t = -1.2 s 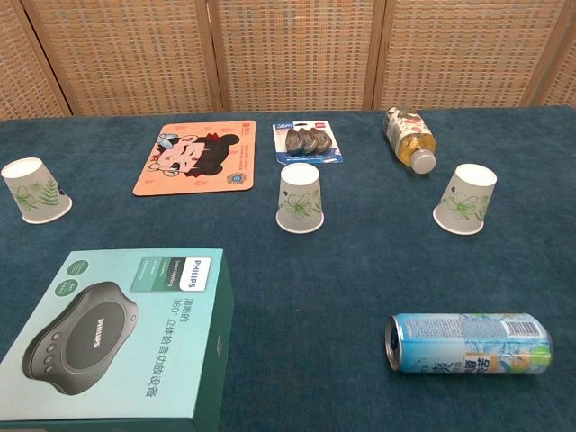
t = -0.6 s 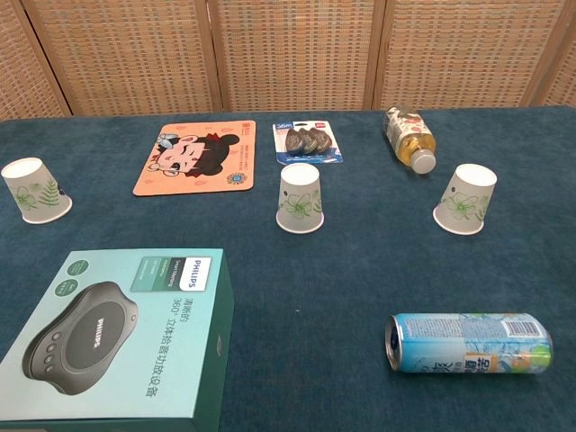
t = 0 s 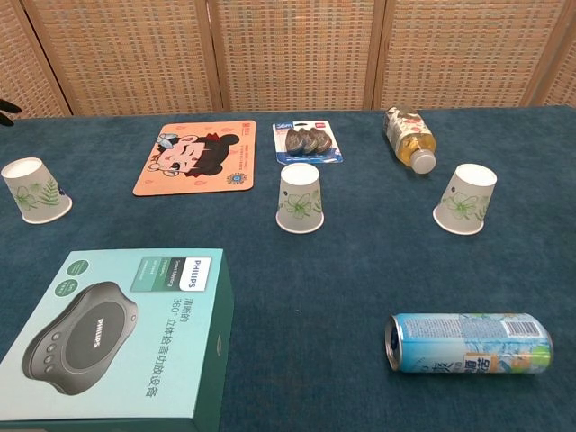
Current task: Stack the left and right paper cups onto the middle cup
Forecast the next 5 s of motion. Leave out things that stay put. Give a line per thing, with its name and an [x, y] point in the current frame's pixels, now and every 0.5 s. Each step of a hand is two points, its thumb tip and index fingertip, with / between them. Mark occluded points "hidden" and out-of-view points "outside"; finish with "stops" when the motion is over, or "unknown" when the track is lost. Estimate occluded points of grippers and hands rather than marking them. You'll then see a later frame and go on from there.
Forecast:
white paper cup with leaf print: [37, 191] [37, 191] [37, 184] [107, 137] [233, 115] [291, 132] [296, 146] [299, 176] [300, 193] stops
left robot hand: [0, 186]/[22, 111] [27, 201]/[48, 152] [36, 192]/[42, 160] [103, 147]/[114, 110] [230, 126]/[247, 83] [288, 141]/[309, 99] [294, 156]/[314, 115] [297, 159]/[329, 95] [181, 165]/[209, 90] [0, 175]/[8, 108] outside

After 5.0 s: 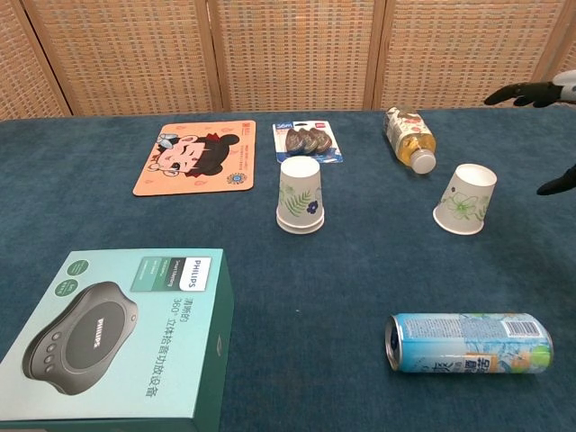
white paper cup with flower print: [465, 200] [465, 200] [462, 197] [441, 176] [361, 108] [325, 118] [318, 136] [311, 142] [305, 158] [300, 185] [300, 185]
right robot hand: [537, 192]/[484, 102] [503, 207]/[460, 145] [484, 204]/[456, 158] [454, 182]/[439, 143] [374, 113]/[359, 70] [336, 122]/[321, 80] [327, 140]/[309, 99] [320, 146]/[301, 106] [322, 146]/[297, 103] [355, 138]/[319, 75] [455, 121]/[413, 9]

